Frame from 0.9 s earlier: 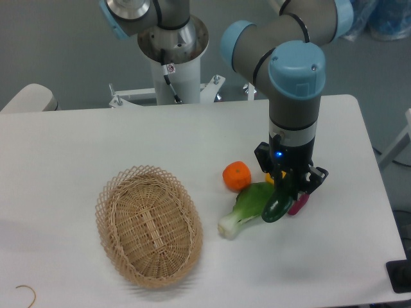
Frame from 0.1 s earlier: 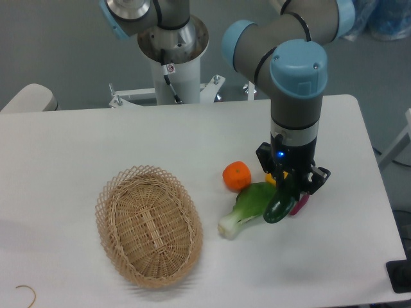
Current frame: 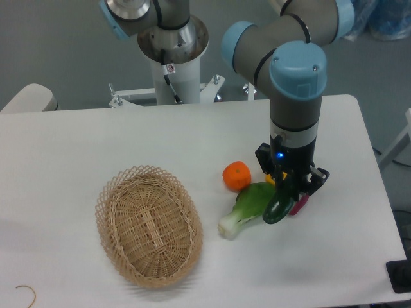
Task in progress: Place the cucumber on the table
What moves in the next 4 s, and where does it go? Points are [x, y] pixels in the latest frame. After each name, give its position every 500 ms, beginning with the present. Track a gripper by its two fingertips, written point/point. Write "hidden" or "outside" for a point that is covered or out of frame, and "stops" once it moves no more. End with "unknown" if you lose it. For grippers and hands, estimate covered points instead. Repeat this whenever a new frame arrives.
dark green cucumber: [286, 197] [280, 212] [277, 239] [275, 253] [273, 263] [269, 260] [265, 257] stops
gripper: [296, 196]/[282, 189] [287, 208]/[274, 202] [283, 243]/[269, 239] [282, 269]/[269, 264] [282, 270]/[271, 262] [275, 267]/[265, 259] [271, 264]/[260, 256] [286, 265]/[257, 244] [296, 254]/[263, 234]

